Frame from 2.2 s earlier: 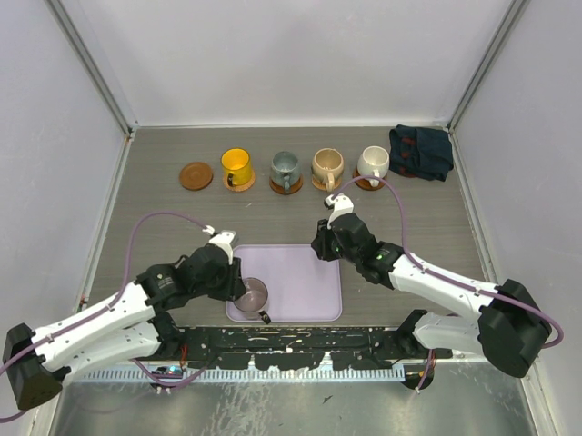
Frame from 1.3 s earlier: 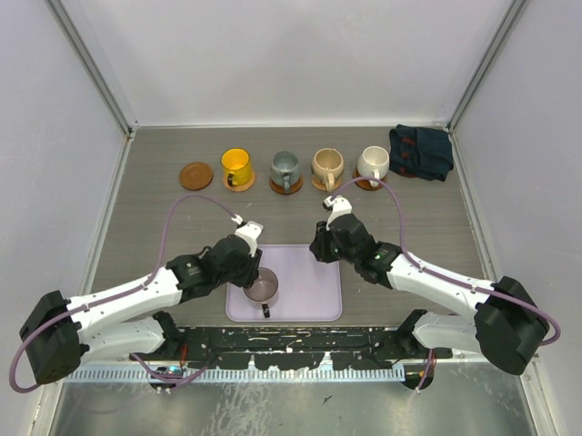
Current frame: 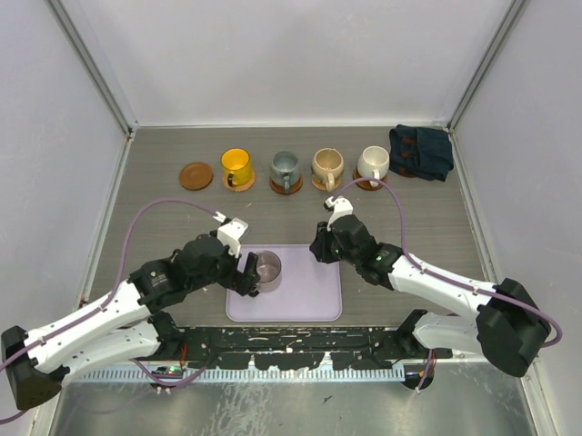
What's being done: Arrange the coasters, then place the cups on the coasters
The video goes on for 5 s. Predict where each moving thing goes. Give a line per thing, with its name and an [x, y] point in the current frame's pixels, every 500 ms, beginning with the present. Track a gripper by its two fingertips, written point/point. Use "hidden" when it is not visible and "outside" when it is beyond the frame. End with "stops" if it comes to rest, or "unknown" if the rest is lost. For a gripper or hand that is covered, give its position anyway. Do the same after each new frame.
mauve mug with black handle: [266, 272] [266, 272] [266, 272] [267, 270] [264, 263] [256, 251] [233, 224] [204, 185] [190, 163] stops
robot's left gripper: [236, 261]/[260, 276] [239, 278]/[260, 290] [246, 281]/[262, 290] [252, 283]/[262, 288] [255, 282]/[258, 283] [245, 267]/[249, 269] [222, 240]/[226, 241] [195, 201]/[199, 201] [186, 176]/[190, 175] stops
robot's right gripper: [310, 248]/[316, 246] [310, 247]/[315, 246] [310, 248]/[315, 247] [310, 249]/[316, 248] [310, 248]/[315, 247] [311, 247]/[316, 246] [312, 248]/[316, 247] [309, 229]/[313, 228] [318, 217]/[323, 217] stops

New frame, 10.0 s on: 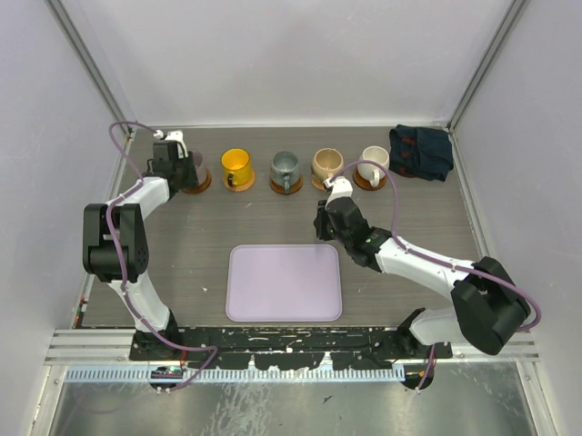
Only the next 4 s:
robot's left gripper: [184, 180]/[195, 178] [180, 183]/[191, 181] [179, 188]/[190, 186] [173, 181]/[195, 176] [175, 198]/[204, 189] [166, 206]/[199, 198] [164, 220]/[196, 213] [150, 235]/[183, 221] [149, 235]/[182, 222]
robot's right gripper: [315, 222]/[319, 222] [316, 225]/[320, 224] [316, 226]/[320, 225] [320, 223]/[324, 222] [359, 204]/[384, 208] [405, 205]/[436, 221] [411, 211]/[442, 229] stops

